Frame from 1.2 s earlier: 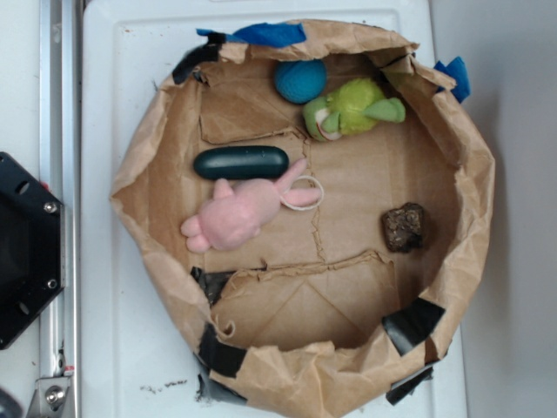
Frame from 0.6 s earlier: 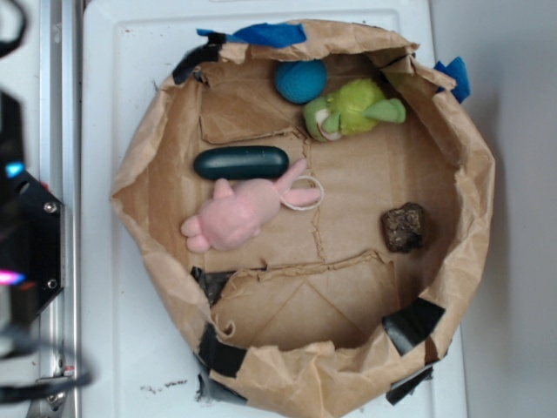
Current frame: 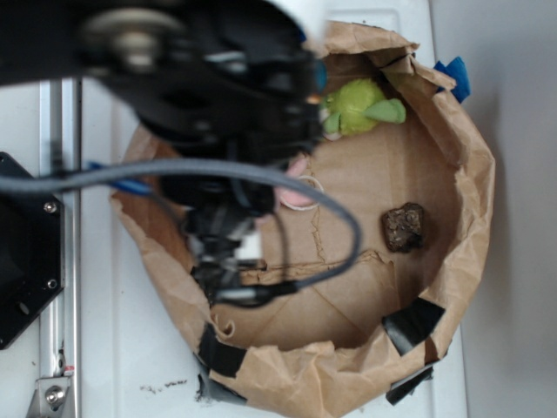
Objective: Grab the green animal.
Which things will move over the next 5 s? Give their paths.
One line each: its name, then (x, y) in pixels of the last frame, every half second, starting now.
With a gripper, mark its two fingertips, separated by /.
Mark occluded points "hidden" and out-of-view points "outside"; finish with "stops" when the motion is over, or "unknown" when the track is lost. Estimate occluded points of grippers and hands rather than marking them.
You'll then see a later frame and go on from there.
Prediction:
green plush animal: (352, 110) hidden (352, 111) (354, 111) (354, 111) (356, 116) (361, 121) (357, 133) (343, 167) (315, 211) (292, 213)
robot's right gripper: (233, 121)/(239, 232) (318, 137)/(324, 231) (363, 94)/(373, 175) (389, 70)/(399, 150) (353, 79)/(359, 159) (341, 89)/(345, 167) (352, 98)/(358, 163) (348, 112)/(353, 157) (339, 147)/(342, 200) (300, 191)/(300, 253) (269, 196)/(269, 260)

